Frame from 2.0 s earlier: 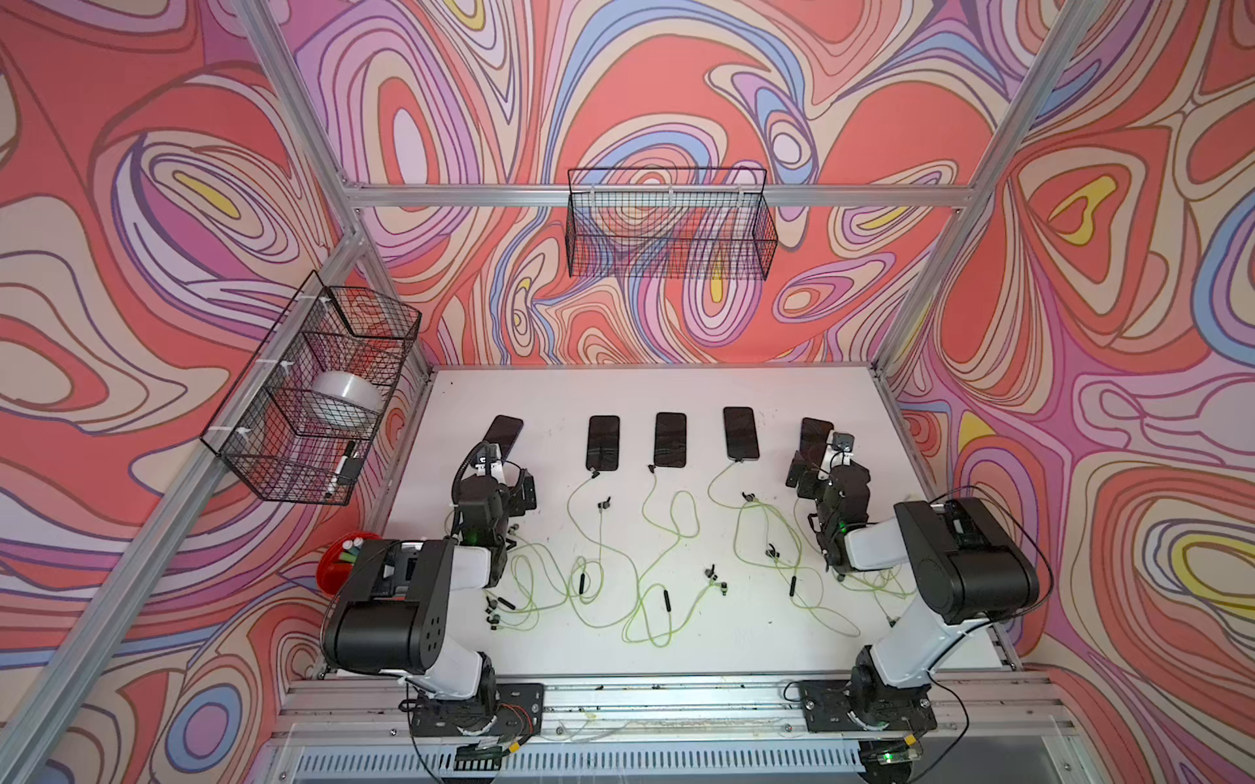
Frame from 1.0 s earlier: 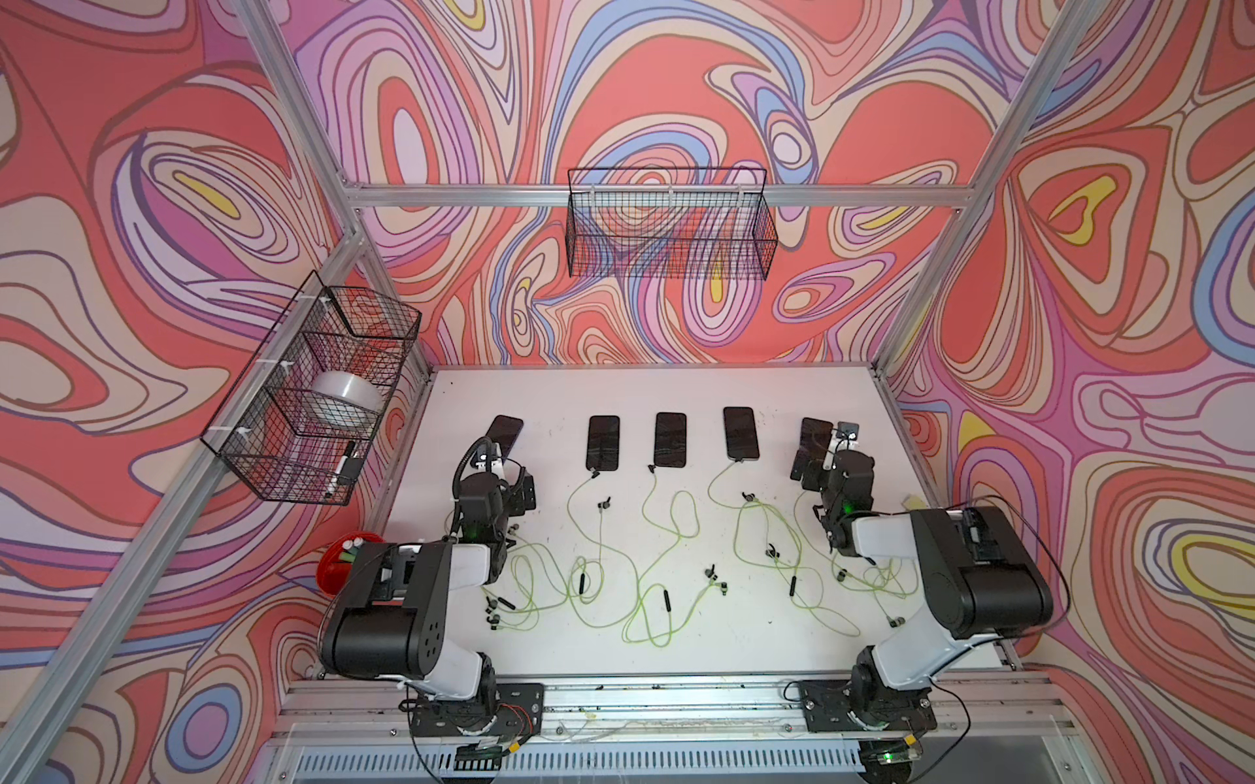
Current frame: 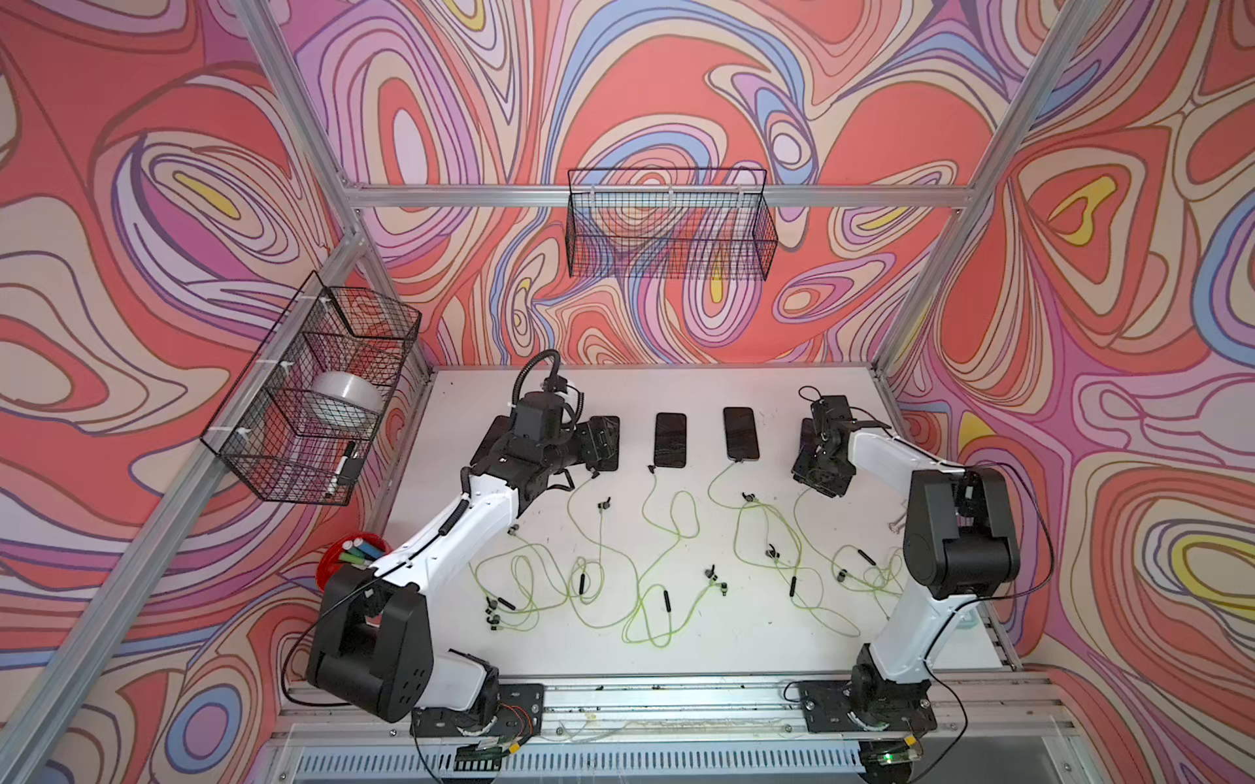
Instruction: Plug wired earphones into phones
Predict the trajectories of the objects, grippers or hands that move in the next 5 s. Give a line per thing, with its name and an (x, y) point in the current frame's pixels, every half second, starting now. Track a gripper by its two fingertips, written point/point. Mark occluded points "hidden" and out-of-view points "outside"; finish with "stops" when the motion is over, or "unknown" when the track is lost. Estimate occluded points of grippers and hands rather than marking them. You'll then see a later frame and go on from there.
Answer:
green wired earphones: (857, 561) (857, 561) (850, 558) (843, 555) (835, 553) (834, 551) (833, 551) (833, 551) (831, 550) (823, 545) (822, 545)
robot's left gripper: (581, 436)/(615, 428) (586, 443)/(619, 435) (625, 453)/(655, 444) (717, 463)/(732, 454) (738, 462)/(744, 457) (740, 460)/(741, 460) (708, 472)/(715, 465) (702, 466)/(709, 460) (708, 460)/(719, 450) (723, 463)/(733, 454) (727, 462)/(732, 457)
robot's right gripper: (802, 481)/(818, 489) (807, 488)/(813, 491) (813, 495)/(813, 495) (788, 476)/(789, 476) (747, 477)/(748, 477) (743, 479)/(744, 479) (759, 482)/(764, 483) (761, 484)/(764, 485) (756, 471)/(756, 472) (740, 481)/(740, 482) (739, 483)/(740, 483)

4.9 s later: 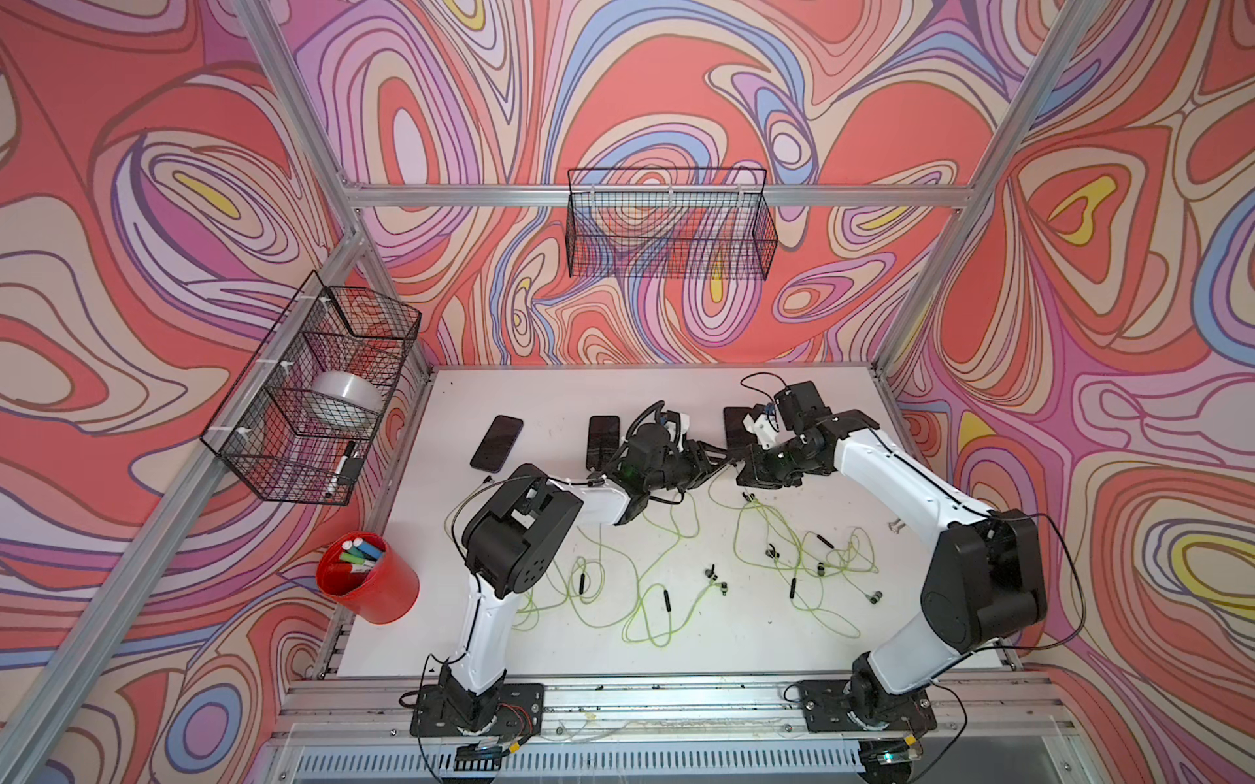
robot's left gripper: (726, 462)/(732, 456) (729, 463)/(733, 458) (731, 460)/(731, 460) (739, 458)/(739, 458) (747, 451)/(747, 451) (749, 451)/(749, 451) (753, 453)/(753, 453) (754, 453)/(754, 453) (754, 444)/(763, 431) (762, 418)/(789, 409) (738, 416)/(777, 414)
robot's right gripper: (739, 482)/(739, 482) (738, 481)/(739, 481) (735, 480)/(741, 481) (760, 452)/(766, 457) (762, 448)/(765, 454) (759, 449)/(761, 453) (757, 451)/(758, 454) (756, 451)/(757, 453) (785, 453)/(786, 454) (870, 456)/(871, 458) (864, 456)/(866, 458)

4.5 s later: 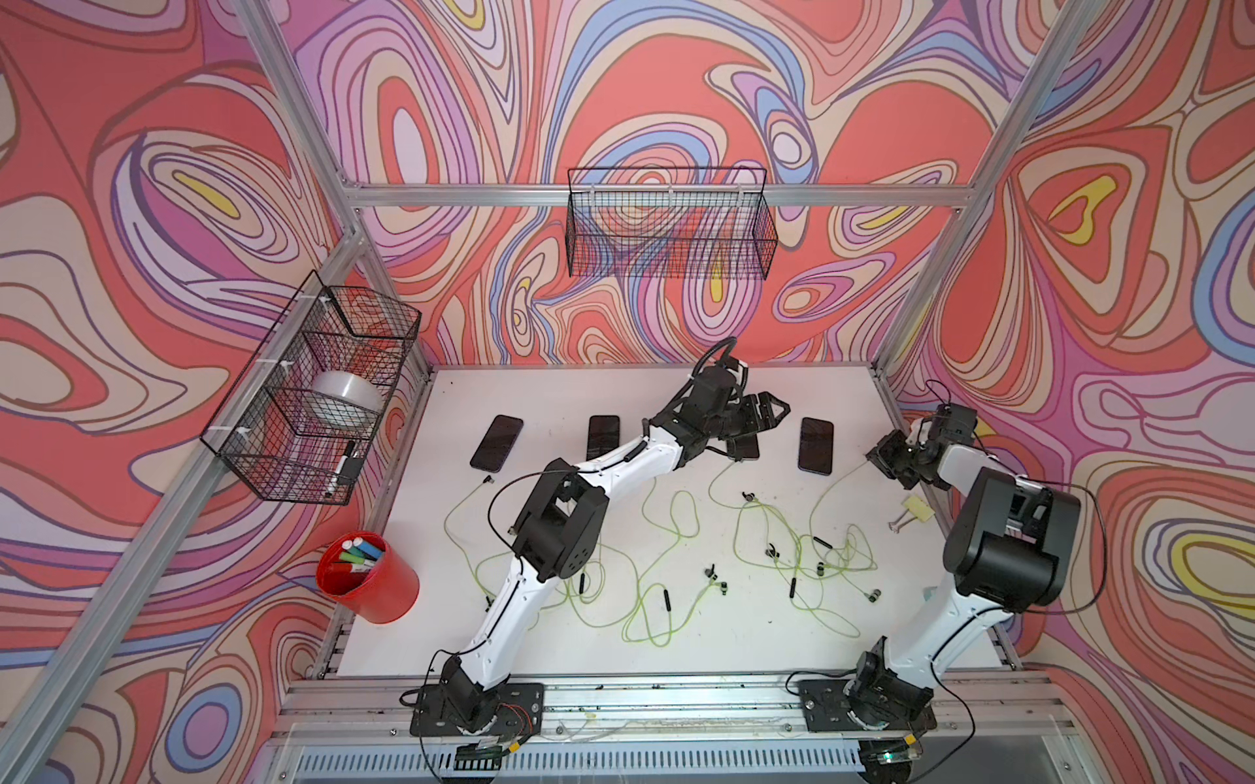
black smartphone: (816, 445) (811, 444) (807, 443) (791, 445) (759, 453) (750, 454) (745, 459) (744, 464) (741, 469) (733, 476) (726, 484)
black smartphone: (741, 433) (741, 433) (741, 433) (738, 433) (722, 430) stops
robot's left gripper: (762, 418)/(789, 409) (738, 416)/(777, 414) (737, 425)/(774, 425) (739, 426)/(774, 427) (726, 452)/(760, 454) (723, 452)/(759, 460) (715, 450)/(752, 462) (717, 459)/(752, 472) (717, 462)/(748, 477) (714, 465)/(741, 481) (700, 479)/(729, 504)
robot's right gripper: (870, 456)/(871, 458) (864, 456)/(866, 458) (845, 445)/(846, 446) (808, 446)/(809, 447) (775, 456)/(777, 457) (772, 468)/(774, 470) (792, 472)/(794, 474) (793, 479)/(794, 480) stops

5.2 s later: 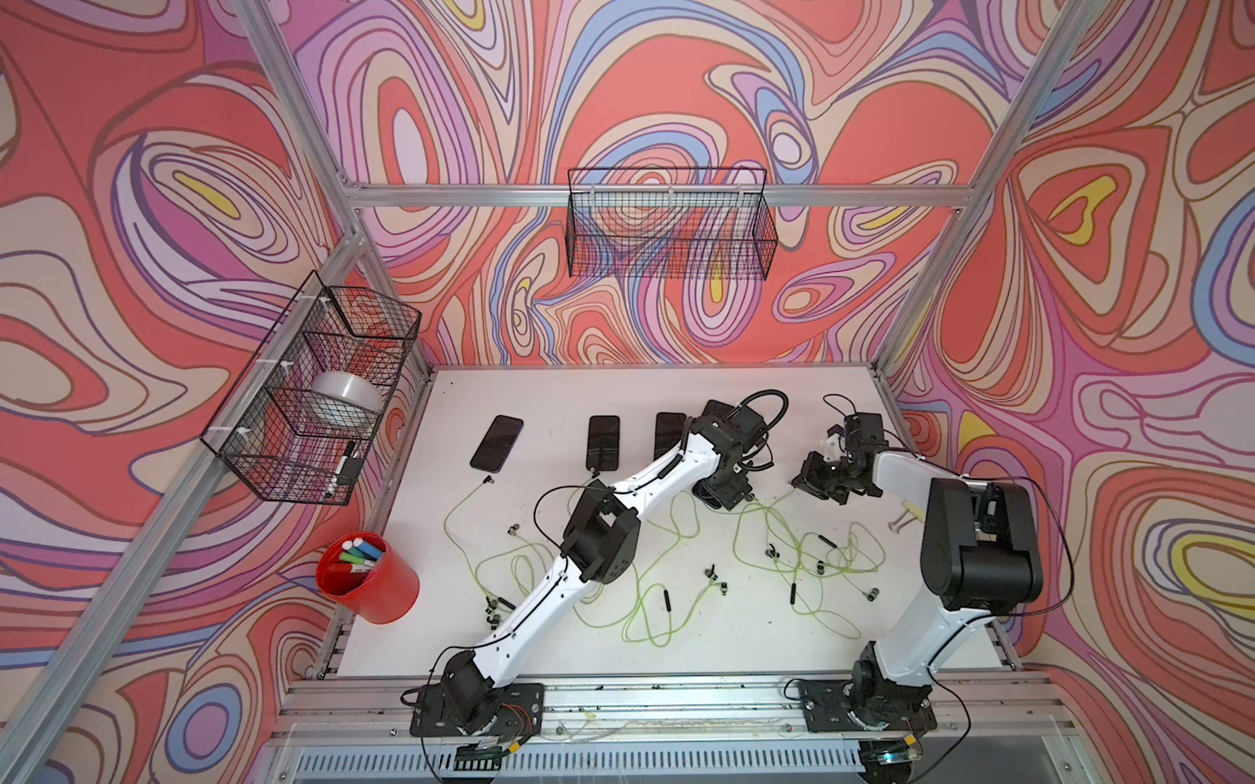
black smartphone: (724, 486) (719, 488) (717, 489) (720, 486) (720, 487) (719, 489) (717, 490) (716, 490) (712, 468) (702, 445) (689, 437)
robot's left gripper: (705, 476)/(731, 502) (705, 476)/(728, 501) (687, 486)/(711, 514) (712, 457)/(739, 489) (707, 471)/(735, 502) (705, 477)/(725, 502) (703, 480)/(722, 504) (701, 479)/(722, 502) (695, 462)/(721, 480) (676, 442)/(707, 437) (693, 442)/(715, 419)
robot's right gripper: (794, 484)/(796, 485) (794, 487)/(796, 488) (794, 488)/(796, 489) (796, 492)/(798, 493) (796, 497)/(798, 498) (796, 498)/(798, 500) (797, 500)/(799, 501) (797, 500)/(799, 501) (795, 487)/(797, 488) (774, 475)/(775, 476) (725, 462)/(727, 462)

